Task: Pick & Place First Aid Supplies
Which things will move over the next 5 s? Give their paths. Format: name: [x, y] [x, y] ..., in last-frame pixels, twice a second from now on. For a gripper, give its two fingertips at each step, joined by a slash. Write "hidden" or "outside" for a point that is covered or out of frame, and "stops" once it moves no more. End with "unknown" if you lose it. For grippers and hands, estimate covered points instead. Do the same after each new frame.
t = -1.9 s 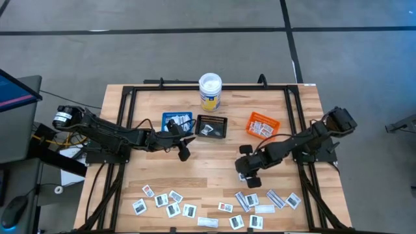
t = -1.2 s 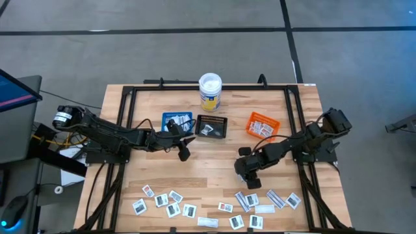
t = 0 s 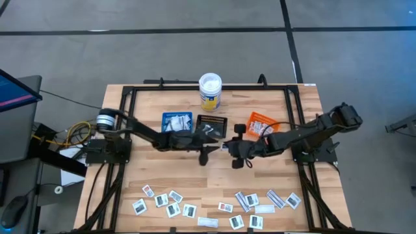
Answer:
robot's left gripper: [219, 142]/[220, 147] [223, 143]/[224, 149] [222, 141]/[224, 146] [223, 143]/[223, 143] [222, 151]/[222, 151] stops
robot's right gripper: [224, 144]/[224, 143] [227, 141]/[227, 140] [222, 143]/[222, 142] [220, 144]/[221, 141] [223, 155]/[223, 147] [223, 153]/[223, 149] [223, 152]/[223, 151] [226, 151]/[226, 150] [227, 152]/[227, 150] [221, 151]/[221, 146] [221, 150]/[221, 149]

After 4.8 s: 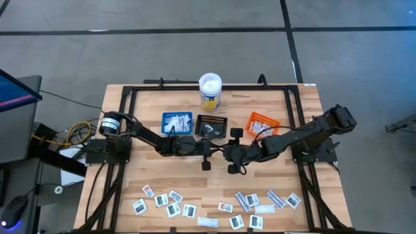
robot's right gripper: [221, 149]/[221, 146] [222, 149]/[222, 148] [225, 150]/[225, 150] [227, 148]/[227, 148] [229, 151]/[229, 150] [225, 151]/[226, 146] stops

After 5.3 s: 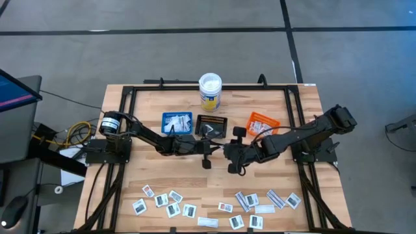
small white sachet: [221, 147] [222, 147] [222, 147] [221, 141] [213, 127] [208, 127] stops
robot's left gripper: [224, 145]/[224, 145] [224, 145]/[224, 145] [224, 145]/[224, 146] [223, 142]/[223, 143] [212, 126]/[212, 126] [212, 125]/[214, 128] [217, 144]/[219, 148] [215, 153]/[216, 158] [213, 153]/[214, 158] [213, 155]/[214, 160] [207, 183]/[206, 188]
robot's right gripper: [224, 148]/[224, 146] [224, 146]/[225, 146] [229, 146]/[229, 144] [230, 146]/[230, 145] [236, 146]/[237, 145] [236, 146]/[237, 144] [233, 147]/[233, 146] [231, 138]/[231, 138] [228, 138]/[228, 138] [248, 156]/[248, 155] [245, 169]/[244, 167]

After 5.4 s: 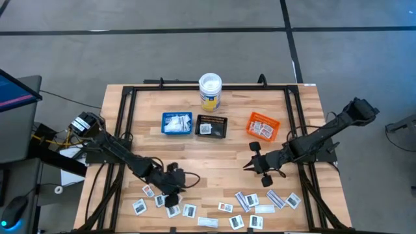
white packet with dark label: [176, 196] [175, 197] [174, 198] [181, 178] hidden [184, 167] [183, 168] [183, 169] [193, 165] [207, 159] [211, 154]
robot's left gripper: [185, 187]/[185, 192] [180, 193]/[179, 197] [175, 192]/[175, 197] [188, 154]/[189, 158] [188, 157]/[189, 161] [188, 161]/[188, 169] [180, 156]/[182, 164] [178, 161]/[179, 166] [193, 160]/[193, 160] [207, 154]/[207, 154] [209, 151]/[209, 151]
robot's right gripper: [244, 169]/[243, 168] [246, 168]/[246, 167] [246, 168]/[246, 167] [246, 168]/[246, 167] [246, 168]/[246, 167] [246, 168]/[246, 167] [246, 168]/[246, 167] [246, 168]/[246, 167] [236, 154]/[236, 151] [230, 154]/[230, 148] [215, 157]/[215, 150]

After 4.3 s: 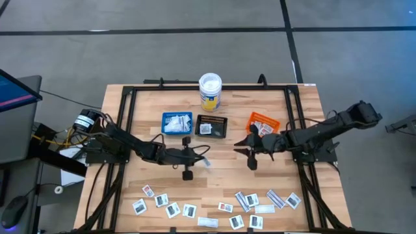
white packet with dark label: [205, 161] [209, 156] [211, 153] [212, 153] [212, 154] [212, 154] [212, 153] hidden hidden hidden hidden
robot's left gripper: [205, 158]/[205, 158] [209, 151]/[209, 151] [209, 151]/[209, 151] [209, 151]/[209, 151] [209, 149]/[210, 153] [211, 150]/[211, 156] [211, 153]/[211, 154] stops
robot's right gripper: [234, 150]/[234, 146] [221, 157]/[221, 150] [210, 155]/[211, 149] [210, 156]/[210, 155] [212, 156]/[212, 156] [210, 158]/[210, 158] [211, 157]/[211, 157] [216, 153]/[216, 153] [242, 130]/[242, 130] [262, 122]/[264, 120] [262, 119]/[265, 116]

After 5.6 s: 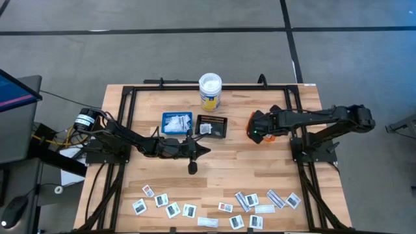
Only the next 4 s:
long wrapped bandage: [242, 201] [242, 201] [242, 201] [242, 201] [242, 201] [243, 201] [243, 201] [239, 191] [232, 178]
robot's right gripper: [259, 123]/[262, 120] [245, 135]/[246, 131] [249, 177]/[247, 172] [246, 189]/[241, 181] [243, 200]/[237, 193] [242, 196]/[236, 190] [242, 195]/[241, 195] [236, 183]/[236, 183] [232, 171]/[232, 171]

